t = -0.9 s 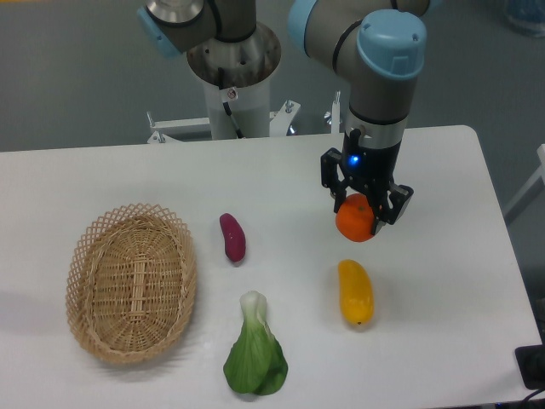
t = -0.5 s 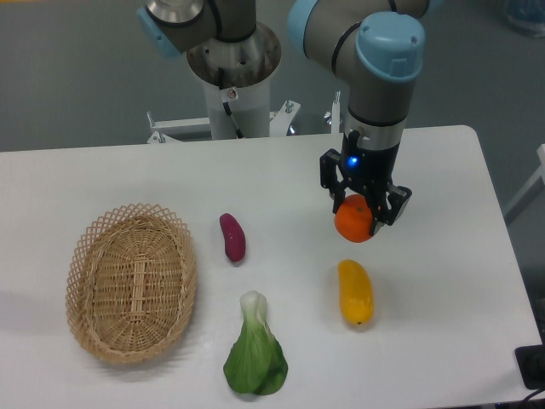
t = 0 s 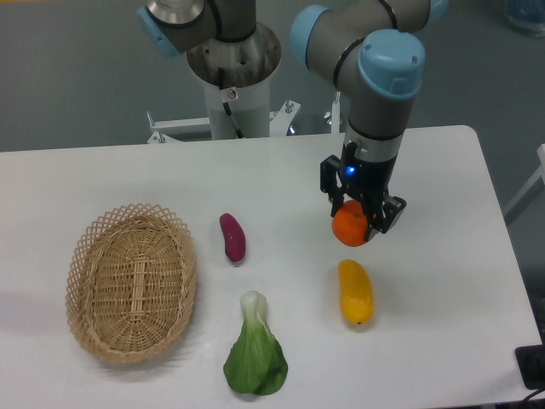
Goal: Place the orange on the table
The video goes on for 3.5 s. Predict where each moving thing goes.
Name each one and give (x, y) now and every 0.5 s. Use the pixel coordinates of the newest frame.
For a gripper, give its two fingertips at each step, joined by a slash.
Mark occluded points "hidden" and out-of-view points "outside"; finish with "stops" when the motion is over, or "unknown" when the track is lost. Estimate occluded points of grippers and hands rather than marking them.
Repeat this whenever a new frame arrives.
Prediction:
orange: (351, 224) (349, 226) (345, 225) (331, 221) (324, 225) stops
gripper: (366, 236)/(340, 218) (359, 241)/(338, 221) (359, 234)/(340, 214) (341, 230)/(323, 210) (334, 234)/(315, 215) (336, 238)/(311, 211) (348, 242)/(318, 212) (359, 244)/(327, 214)

